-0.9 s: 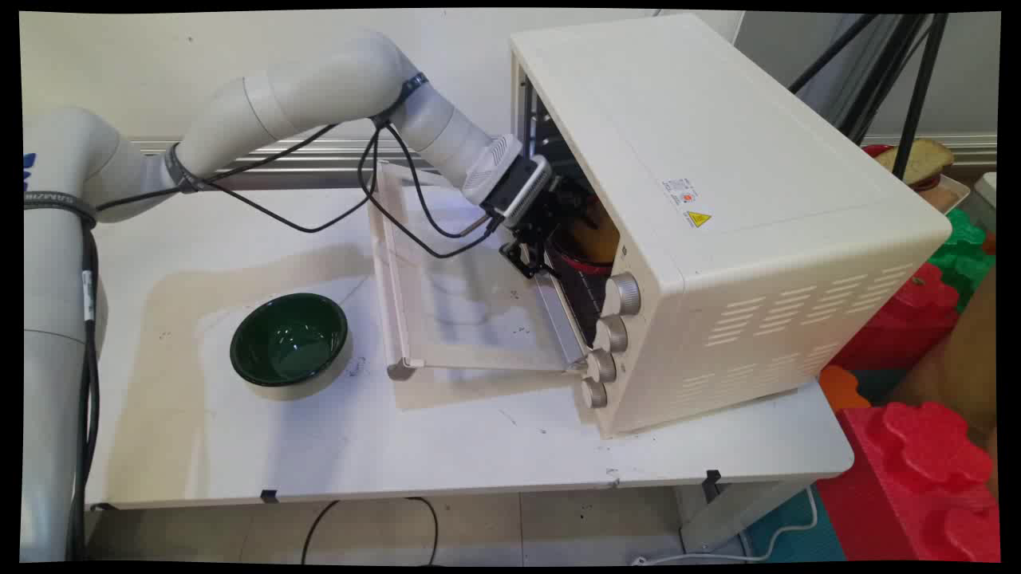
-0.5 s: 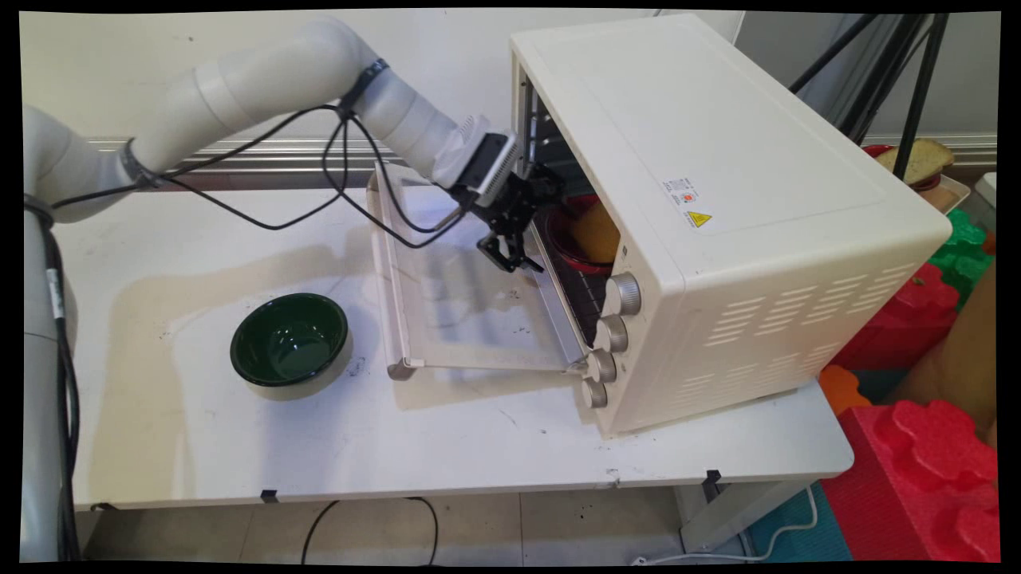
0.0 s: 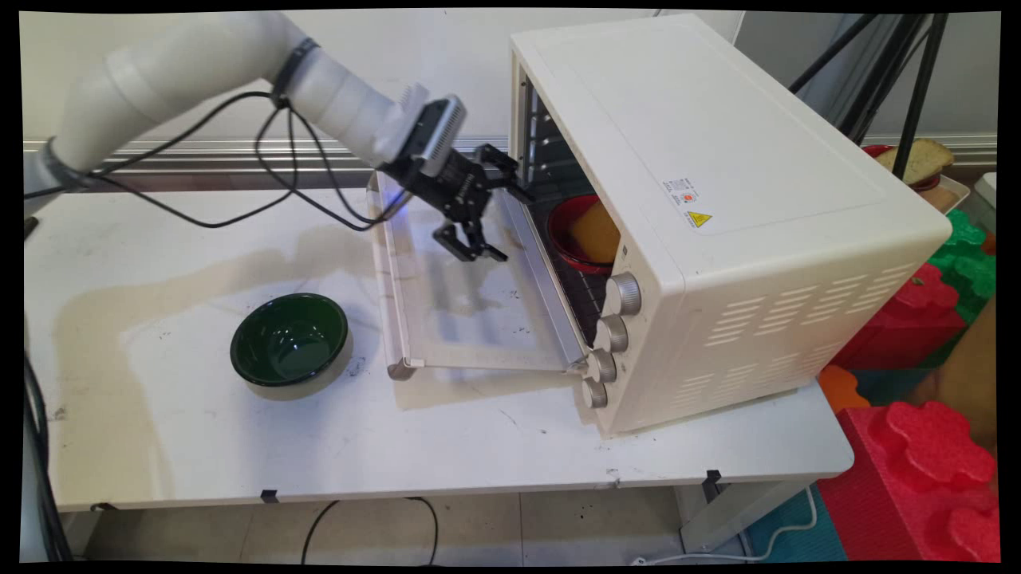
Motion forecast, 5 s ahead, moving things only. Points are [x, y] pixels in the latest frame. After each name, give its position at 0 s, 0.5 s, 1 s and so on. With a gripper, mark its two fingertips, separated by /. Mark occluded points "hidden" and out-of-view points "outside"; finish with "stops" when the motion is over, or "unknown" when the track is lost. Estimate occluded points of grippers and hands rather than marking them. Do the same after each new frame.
glass oven door with handle: [464, 274] [464, 274] [464, 274] [464, 274] [464, 274] [464, 274] [464, 274] [464, 274] [464, 274] [471, 260] [479, 244]
black two-finger gripper: [504, 258]/[533, 201] [453, 243]/[474, 184] [388, 236]/[407, 180] [317, 241]/[338, 189] [292, 251]/[311, 202] [309, 272]/[323, 226] [341, 291]/[349, 251] [370, 286]/[373, 274] [377, 276]/[379, 266] [395, 244]/[396, 236] [415, 210]/[415, 202]

